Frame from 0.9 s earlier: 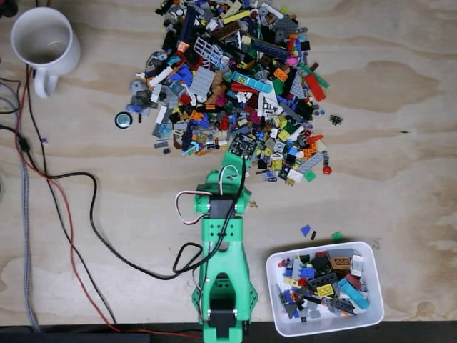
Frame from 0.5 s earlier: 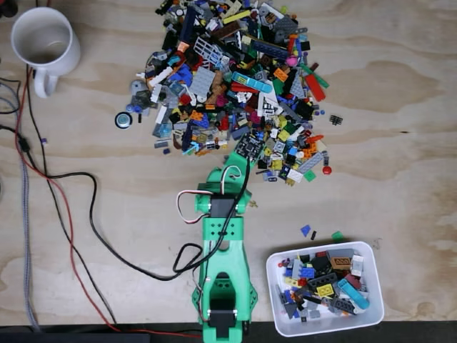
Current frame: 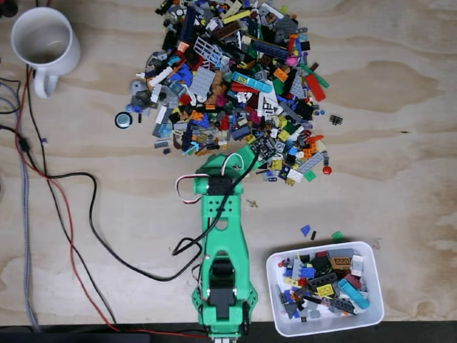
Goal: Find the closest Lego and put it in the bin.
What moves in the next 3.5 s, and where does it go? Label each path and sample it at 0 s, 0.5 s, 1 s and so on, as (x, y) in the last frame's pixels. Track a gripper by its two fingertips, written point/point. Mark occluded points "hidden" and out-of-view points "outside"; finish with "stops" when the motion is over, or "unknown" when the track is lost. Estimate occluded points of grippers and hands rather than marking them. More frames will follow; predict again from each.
gripper: (227, 181)/(222, 168) (234, 176)/(235, 165) (238, 173)/(239, 165) (239, 171)/(239, 166) (265, 179)/(265, 174) (330, 249)/(331, 244) (335, 280)/(338, 269) (313, 224)/(308, 211)

